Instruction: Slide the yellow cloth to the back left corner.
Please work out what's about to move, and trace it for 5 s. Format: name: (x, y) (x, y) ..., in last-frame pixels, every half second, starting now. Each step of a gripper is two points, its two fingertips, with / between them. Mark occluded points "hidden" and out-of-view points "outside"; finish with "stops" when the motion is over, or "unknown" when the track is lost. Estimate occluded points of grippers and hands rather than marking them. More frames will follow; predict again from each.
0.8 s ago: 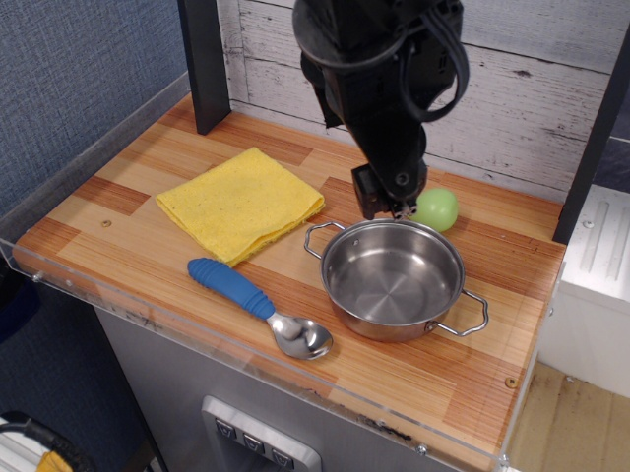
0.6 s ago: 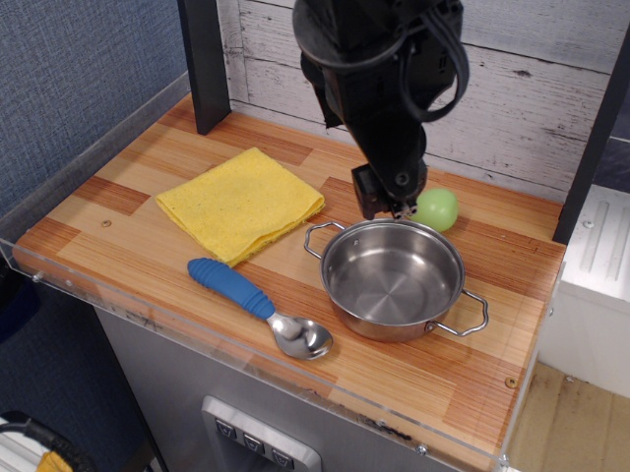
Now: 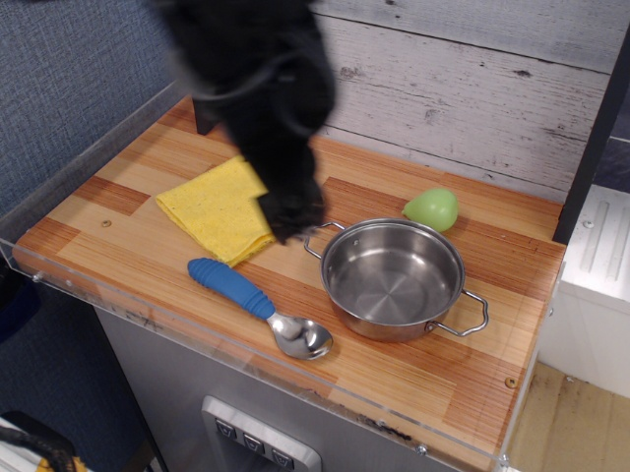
yellow cloth: (241, 205) (241, 205) (241, 205) (241, 205) (241, 205) (241, 205) (243, 206) (250, 206) (257, 196) (254, 172) (243, 163)
black robot gripper: (252, 169)/(282, 242) (192, 181)/(252, 235) (151, 188)/(222, 215) (137, 189)/(207, 209) (150, 197)/(218, 214) (169, 204)/(234, 215) (194, 213)/(256, 223) (212, 219)/(273, 232) (221, 211)/(282, 222) (219, 187)/(278, 196) (205, 174)/(263, 183)

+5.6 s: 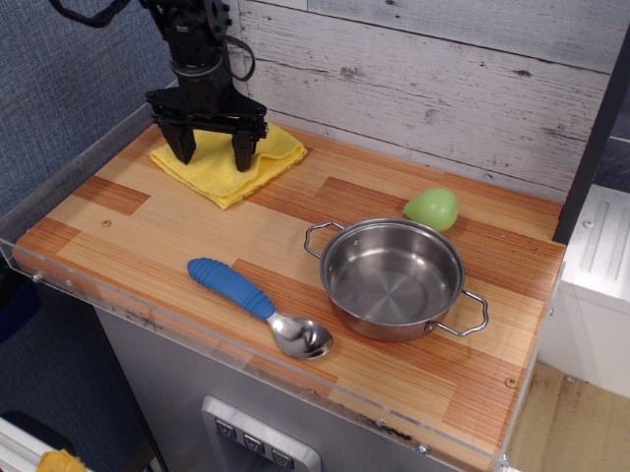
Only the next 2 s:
black robot gripper: (185, 163)/(243, 171) (191, 142)/(251, 149) (186, 106)/(251, 113) (171, 71)/(242, 77) (162, 49)/(236, 55)

